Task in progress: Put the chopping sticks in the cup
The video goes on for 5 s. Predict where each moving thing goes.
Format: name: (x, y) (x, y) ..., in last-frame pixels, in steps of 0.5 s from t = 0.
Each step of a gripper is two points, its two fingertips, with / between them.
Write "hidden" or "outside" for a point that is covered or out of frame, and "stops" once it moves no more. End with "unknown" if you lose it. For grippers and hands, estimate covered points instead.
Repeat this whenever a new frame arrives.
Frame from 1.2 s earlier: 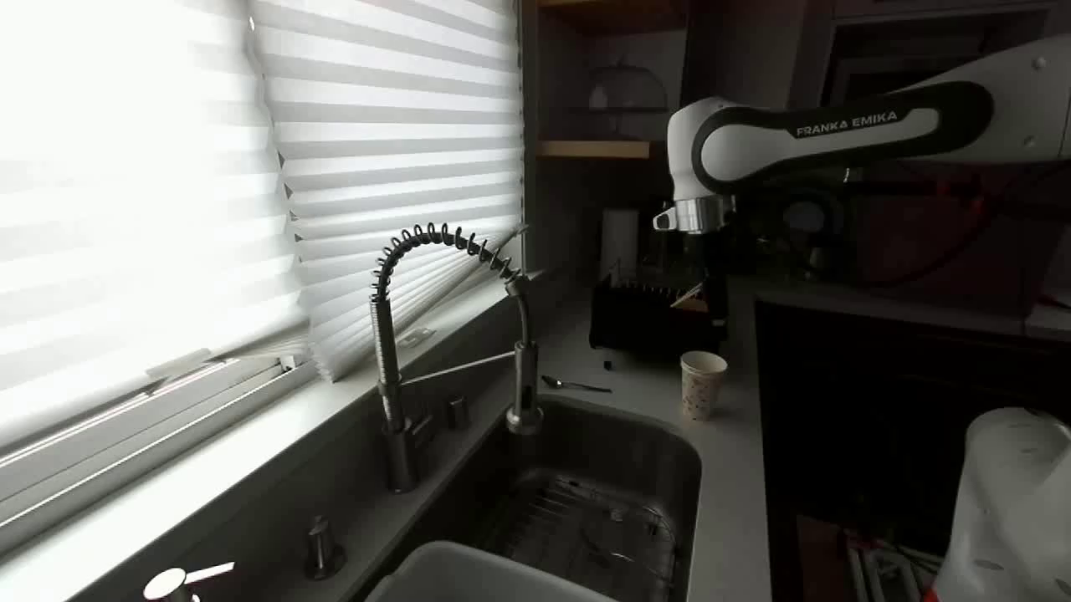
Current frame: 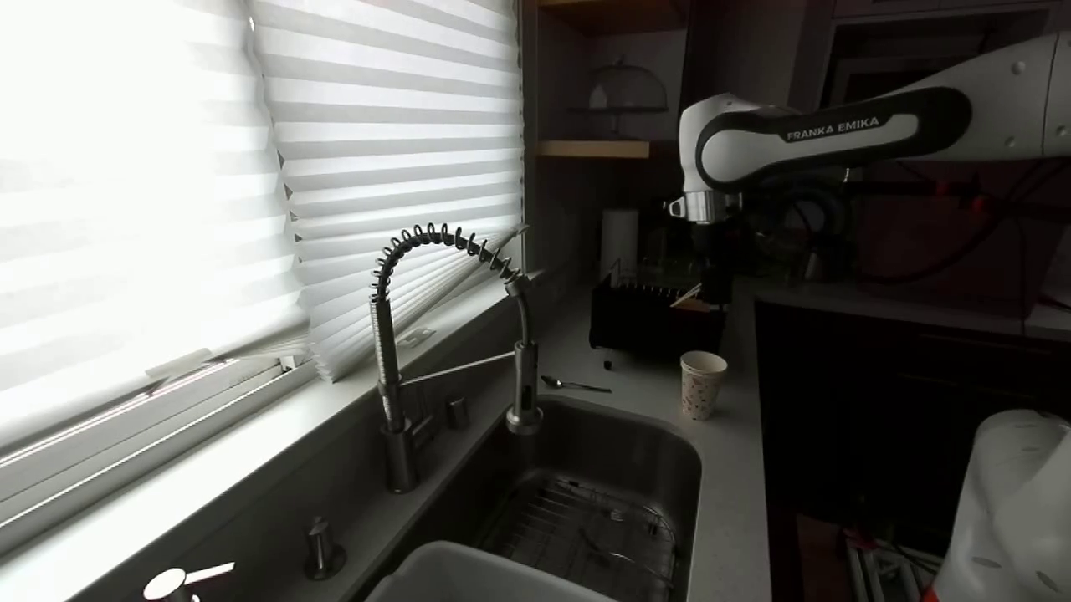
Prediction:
wooden chopsticks: (671, 308) (671, 308) (671, 308) (671, 308) (671, 308) (671, 308) (669, 308) (667, 304) (666, 298) (670, 282) (678, 268)
gripper: (726, 303)/(718, 322) (728, 276)/(710, 295) (730, 270)/(709, 288) (722, 278)/(703, 295) (713, 285)/(696, 299) (703, 288)/(688, 299) (698, 297)/(693, 300) (696, 299)/(695, 300) (702, 286)/(701, 287) (708, 265)/(707, 266) (716, 248)/(714, 249)

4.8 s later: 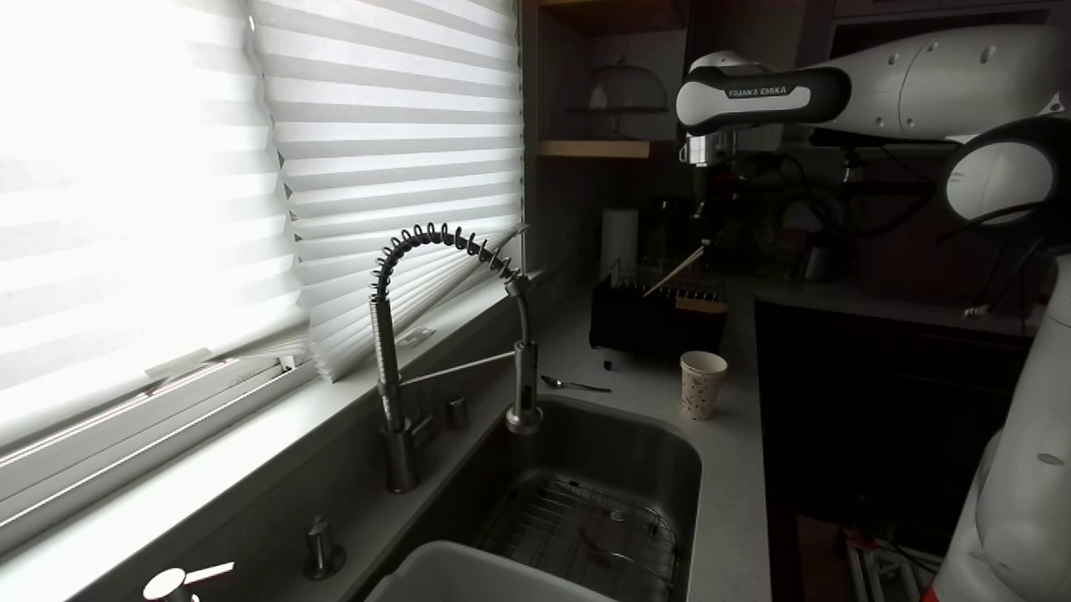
wooden chopsticks: (674, 271) (682, 263) (695, 280) (708, 297) (722, 307) (732, 315) (724, 328) (719, 345) (728, 361) stops
gripper: (713, 256)/(711, 257) (724, 241)/(723, 242) (741, 248)/(740, 248) (746, 267)/(744, 267) (760, 271)/(759, 271) (769, 276)/(768, 277) (755, 287)/(755, 287) (745, 300)/(744, 302) (742, 304)/(736, 311) (727, 300)/(719, 309) (723, 286)/(713, 295)

